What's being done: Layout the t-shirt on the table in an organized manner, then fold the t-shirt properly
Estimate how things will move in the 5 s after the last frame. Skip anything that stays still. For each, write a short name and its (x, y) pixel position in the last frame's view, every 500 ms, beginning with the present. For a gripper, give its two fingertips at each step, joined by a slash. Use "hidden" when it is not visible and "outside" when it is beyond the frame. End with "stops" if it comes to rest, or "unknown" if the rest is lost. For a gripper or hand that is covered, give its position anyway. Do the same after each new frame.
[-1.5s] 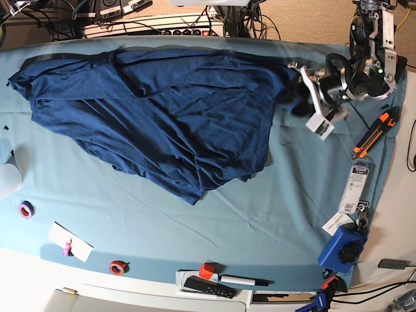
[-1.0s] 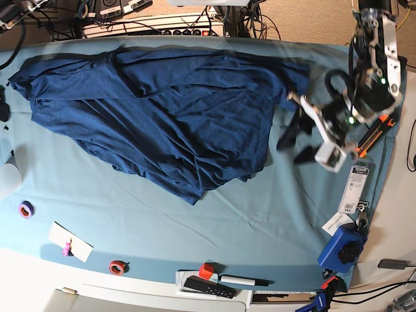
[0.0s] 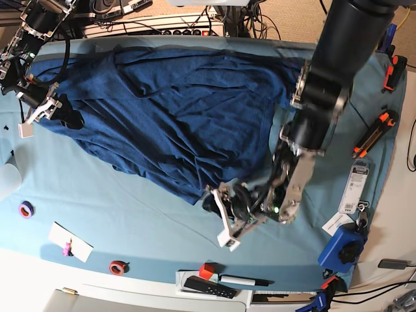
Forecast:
dark blue t-shirt: (165, 112) (165, 112) (165, 112) (165, 113) (162, 121) (161, 127) stops
robot's left gripper: (218, 216)/(206, 209) (217, 212)/(205, 207) (208, 203)/(196, 198) (186, 196)/(185, 196) (164, 248)/(163, 247) (176, 250)/(162, 241) (239, 241)/(225, 235) (232, 192)/(222, 190) (190, 205)/(180, 201) (182, 203)/(173, 198) (187, 211)/(176, 203)
robot's right gripper: (85, 122)/(80, 121) (100, 119)/(96, 118) (101, 120)/(97, 119) stops

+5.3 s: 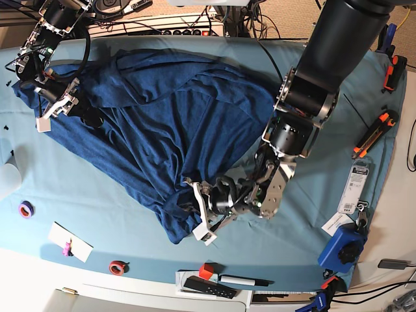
robot's left gripper: (181, 208)/(180, 208) (180, 205)/(171, 199) (162, 198)/(162, 198) (158, 172)/(148, 165) (155, 198)/(145, 188) (169, 205)/(158, 194) (173, 187)/(163, 177) (165, 184)/(157, 176) (164, 183)/(156, 174) (152, 161)/(147, 151) (159, 170)/(154, 159)

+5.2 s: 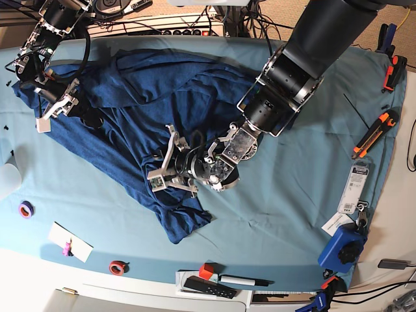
dark blue t-shirt: (162, 123) (162, 123) (164, 128) (174, 133) (184, 138) (188, 140) (188, 140) (188, 140) (188, 140) (187, 140) (174, 136)
robot's left gripper: (157, 167)/(154, 157) (153, 196)/(152, 195) (229, 221)/(229, 220) (286, 247)/(285, 247) (310, 263)/(295, 257) (304, 206)/(293, 201) (361, 204)/(351, 202) (368, 201)/(358, 199) (368, 202)/(358, 200) (368, 202)/(358, 200) (338, 183)/(329, 181)
robot's right gripper: (104, 120)/(100, 119) (104, 120)/(100, 119) (104, 120)/(100, 119) (104, 120)/(100, 118) (104, 119)/(100, 118) (100, 119)/(96, 118) (44, 125)/(41, 123) (43, 88)/(41, 82) (61, 84)/(58, 77) (67, 95)/(66, 94) (32, 98)/(32, 98)

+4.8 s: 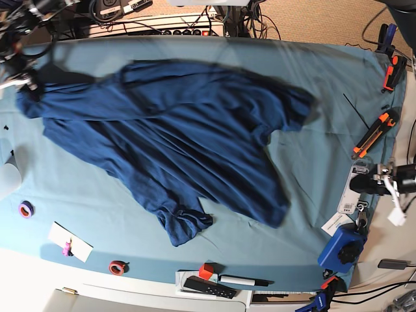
dark blue t-shirt: (178, 136) (169, 135) (163, 134) stops
robot's left gripper: (361, 194)/(351, 192) (294, 169)/(286, 167) (269, 159)/(260, 156) (240, 144)/(233, 140) (262, 147)/(261, 147) (272, 147)/(267, 145) (272, 149)/(264, 146) (271, 169)/(263, 165) (240, 190)/(230, 183) (231, 186)/(221, 179) (231, 181)/(221, 175)
robot's right gripper: (42, 97)/(42, 97) (28, 93)/(28, 93) (24, 92)/(24, 92) (24, 92)/(24, 92) (24, 92)/(24, 92) (24, 92)/(24, 92) (10, 107)/(5, 102) (2, 137)/outside (49, 142)/(46, 140) (102, 190)/(91, 190) (121, 193)/(111, 188)

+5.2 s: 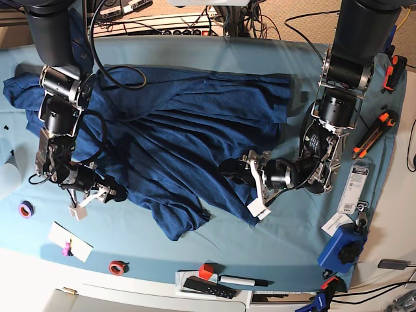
dark blue t-shirt: (165, 135) (160, 138) (156, 142) (153, 145) (151, 144) (153, 143) stops
robot's left gripper: (231, 181)/(221, 175) (231, 181)/(221, 175) (231, 181)/(221, 175) (231, 180)/(221, 174) (234, 182)/(224, 175) (245, 191)/(233, 183) (239, 183)/(238, 183) (259, 183)/(258, 182) (270, 188)/(257, 181) (264, 235)/(250, 230) (270, 221)/(256, 220)
robot's right gripper: (128, 192)/(118, 188) (111, 197)/(110, 197) (80, 246)/(80, 246) (52, 238)/(51, 238) (40, 234)/(38, 233) (45, 237)/(36, 232) (81, 211)/(74, 207) (88, 184)/(81, 181) (83, 184)/(76, 179) (88, 185)/(81, 181) (90, 186)/(83, 182)

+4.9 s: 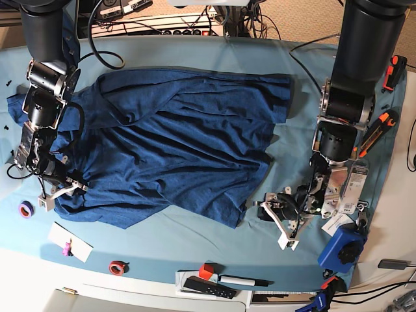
robot's left gripper: (275, 221)/(260, 219) (256, 224)/(243, 224) (248, 219)/(235, 218) (235, 221)/(224, 220) (237, 223)/(236, 223) (269, 226)/(268, 226) (276, 223)/(263, 222) (327, 235)/(316, 234) (349, 236)/(338, 237) (348, 237)/(336, 238) (345, 237)/(334, 238)
robot's right gripper: (90, 186)/(83, 182) (90, 186)/(83, 182) (90, 186)/(83, 182) (90, 186)/(83, 182) (90, 186)/(83, 182) (90, 186)/(83, 182) (92, 192)/(80, 186) (73, 216)/(59, 213) (48, 200)/(33, 196) (54, 159)/(40, 156) (63, 191)/(48, 186)

